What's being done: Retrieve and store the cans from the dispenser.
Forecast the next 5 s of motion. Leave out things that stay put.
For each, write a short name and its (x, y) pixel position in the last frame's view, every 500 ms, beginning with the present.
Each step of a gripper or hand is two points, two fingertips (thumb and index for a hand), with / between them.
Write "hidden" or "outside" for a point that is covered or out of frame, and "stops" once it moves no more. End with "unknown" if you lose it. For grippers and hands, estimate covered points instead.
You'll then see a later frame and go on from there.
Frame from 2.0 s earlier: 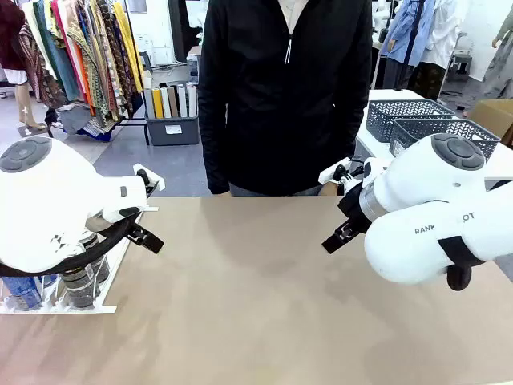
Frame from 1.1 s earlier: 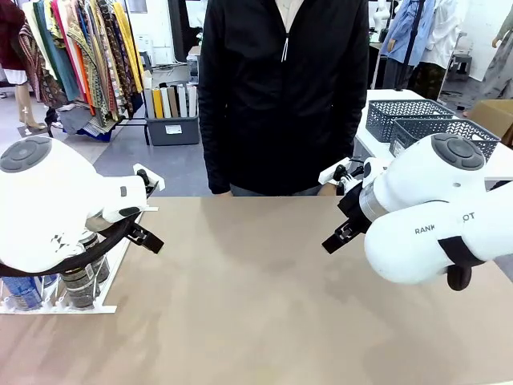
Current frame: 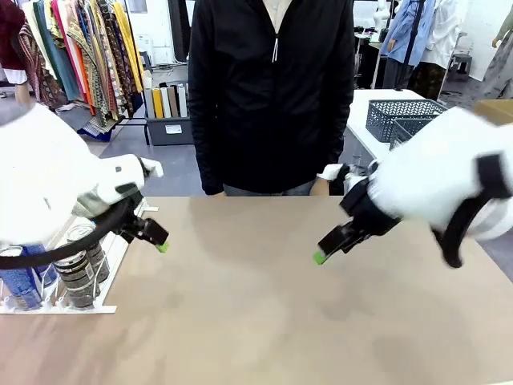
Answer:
grey plastic basket: (445, 145) (445, 145) (445, 145) (445, 145) (465, 163) (393, 218) (396, 238) (398, 245) stops
hand on the left: (226, 209)/(220, 218) outside (332, 186)/(327, 194) (419, 136)/(428, 150) (422, 155)/(422, 165) (336, 164)/(332, 182) (335, 180)/(331, 200) (304, 177)/(304, 191) (251, 199)/(245, 209) (259, 206)/(253, 216) (258, 208)/(252, 218)
hand on the right: (311, 197)/(317, 206) (312, 194)/(320, 198) (358, 144)/(369, 152) (398, 120)/(398, 126) (429, 131)/(433, 141) (395, 168)/(407, 169) (399, 185)/(407, 184) (363, 184)/(362, 185) (327, 193)/(333, 201) (349, 194)/(354, 203) (349, 197)/(353, 206)
robot's left gripper: (164, 248)/(134, 239) (83, 176)/(71, 196) outside outside outside outside outside (4, 251)/outside (35, 250)/outside (30, 267)/outside (35, 270)/outside
robot's right gripper: (343, 249)/(317, 256) (421, 196)/(424, 165) (488, 198)/(509, 161) stops

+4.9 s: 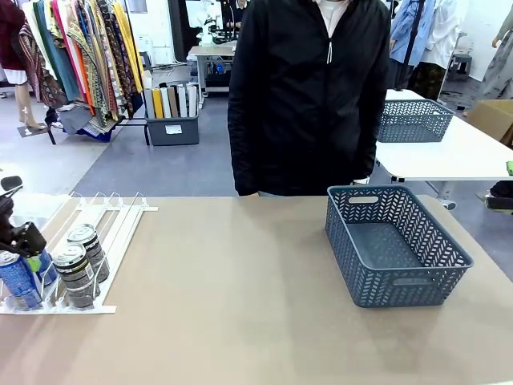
blue drink can: (19, 278) (18, 270) (16, 262) (14, 254) hidden hidden hidden hidden (256, 270) (254, 276) (255, 275)
blue drink can: (34, 257) (31, 261) (29, 265) (26, 269) (19, 278) stops
hand on the left: (260, 209)/(254, 218) (249, 208)/(243, 217) (238, 207)/(233, 217) (228, 206)/(222, 216) (228, 207)/(223, 217) (230, 208)/(224, 218) outside outside outside outside outside
hand on the right: (352, 197)/(356, 206) (337, 197)/(342, 206) (323, 197)/(329, 207) (309, 197)/(315, 207) (309, 197)/(315, 207) (311, 198)/(317, 208) stops
robot's left gripper: (34, 270)/outside (30, 273)/outside (28, 273)/outside (9, 247)/outside outside outside (60, 170)/(32, 167) (248, 243)/(229, 231) (262, 277)/(245, 262) (260, 277)/(243, 263) (264, 252)/(235, 232)

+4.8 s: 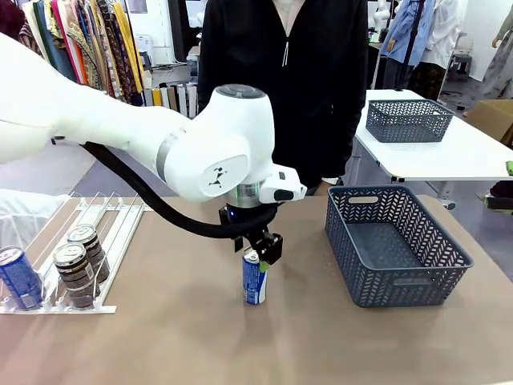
blue drink can: (255, 275) (255, 275) (255, 275) (255, 275) (273, 258) (352, 196) (387, 215) stops
hand on the left: outside outside outside (270, 231)/(248, 249) (281, 231)/(273, 252) (352, 171)/(354, 197) (386, 202)/(382, 216) (310, 183)/(308, 193) (259, 183)/(255, 191) (250, 200)/(244, 209) (251, 201)/(245, 211)
hand on the right: (315, 198)/(321, 208) (316, 197)/(321, 206) (316, 196)/(322, 205) (317, 195)/(322, 204) (317, 194)/(323, 203) outside outside outside (337, 193)/(342, 202) (342, 194)/(347, 204) (344, 195)/(349, 205)
robot's left gripper: (263, 270)/(241, 252) (234, 206)/(200, 192) (37, 166)/(17, 188) outside outside outside outside outside outside (20, 250)/outside (40, 270)/outside

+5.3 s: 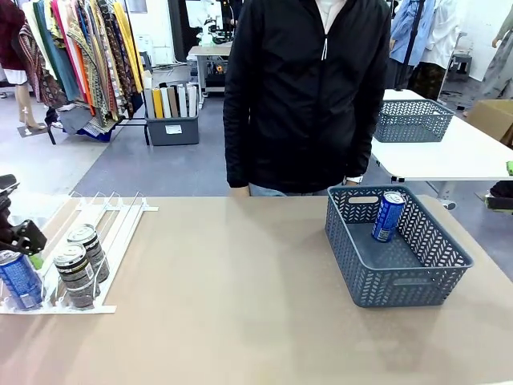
blue drink can: (19, 278) (19, 278) (18, 273) (11, 236) (2, 183) (14, 182) (128, 191) (211, 216) (230, 245) (242, 263) (242, 262)
hand on the left: (249, 202)/(244, 212) (238, 204)/(232, 214) (225, 206)/(220, 215) (223, 207)/(218, 217) (225, 208)/(219, 218) (226, 208)/(221, 218) (228, 208)/(222, 217) outside outside outside outside
hand on the right: (343, 196)/(348, 205) (329, 198)/(334, 208) (309, 201)/(314, 211) (311, 200)/(317, 210) (308, 200)/(313, 209) (311, 199)/(316, 208) (314, 198)/(319, 208) stops
robot's left gripper: (38, 268)/outside (36, 271)/outside (30, 273)/(1, 279) (13, 225)/outside outside outside (132, 162)/(110, 162) (245, 236)/(227, 228) (248, 265)/(232, 254) (251, 264)/(230, 250) (226, 204)/(196, 193)

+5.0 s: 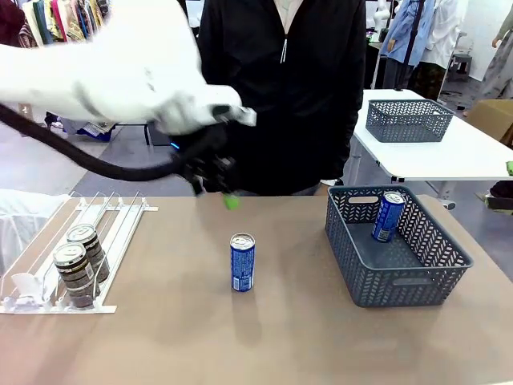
blue drink can: (242, 262) (242, 262) (245, 259) (267, 243) (326, 226) (361, 215) stops
hand on the left: outside (244, 198)/(237, 208) (260, 209)/(249, 221) (276, 217)/(268, 234) (336, 209)/(328, 224) (355, 204)/(348, 216) (313, 203)/(307, 214) (272, 202)/(266, 212) (259, 203)/(253, 213) (291, 191)/(288, 199) (328, 185)/(323, 204)
hand on the right: (315, 200)/(321, 209) (313, 198)/(318, 208) (314, 196)/(319, 205) (320, 193)/(326, 202) (330, 190)/(336, 199) (337, 189)/(343, 198) (341, 192)/(346, 201) (344, 194)/(349, 203) (348, 193)/(353, 203) (368, 186)/(374, 192) (400, 183)/(411, 190)
robot's left gripper: (226, 204)/(196, 193) (56, 163)/(41, 185) outside outside outside (44, 191)/(11, 211) (76, 215)/(32, 219) (80, 218)/(36, 222) (88, 248)/(43, 252) (96, 263)/(52, 267) (98, 267)/(54, 270)

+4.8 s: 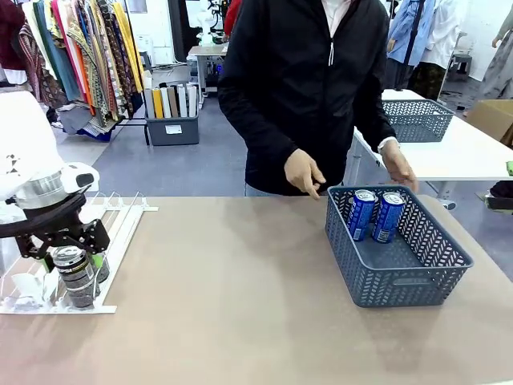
grey plastic basket: (398, 245) (399, 245) (427, 219) (436, 174) (442, 147) stops
grey plastic basket: (410, 121) (410, 121) (410, 121) (410, 121) (410, 121) (410, 121) (410, 121) (410, 121) (410, 121) (410, 121) (421, 102)
blue drink can: (388, 217) (389, 216) (406, 193) (412, 162) (417, 143) (422, 142) stops
blue drink can: (361, 215) (362, 214) (386, 194) (403, 159) (414, 138) stops
black drink can: (76, 276) (76, 276) (75, 276) (45, 232) (23, 200) (17, 189) (85, 193) (244, 217) (271, 239) (265, 241) (264, 244)
black drink can: (89, 253) (89, 253) (89, 253) (81, 267) (77, 276) stops
hand on the left: (325, 181)/(318, 198) (334, 191)/(330, 213) (362, 169)/(366, 197) (396, 151)/(404, 167) (406, 144)/(413, 155) (356, 165)/(356, 175) (263, 197)/(257, 206) outside outside (307, 195)/(301, 203) (355, 145)/(352, 153)
hand on the right: (405, 178)/(415, 191) (394, 189)/(404, 189) (400, 169)/(410, 168) (396, 142)/(402, 143) (392, 128)/(395, 134) (375, 148)/(380, 160) (336, 195)/(343, 203) (338, 197)/(344, 205) (336, 192)/(342, 199) (325, 163)/(334, 168) (352, 121)/(359, 127)
robot's left gripper: (98, 266)/(54, 270) (93, 270)/(61, 272) (91, 271)/(61, 273) (63, 239)/(31, 239) (13, 175)/outside (12, 174)/outside (57, 170)/(25, 173) (248, 212)/(226, 203) (281, 243)/(263, 230) (274, 246)/(257, 233) (271, 250)/(254, 237)

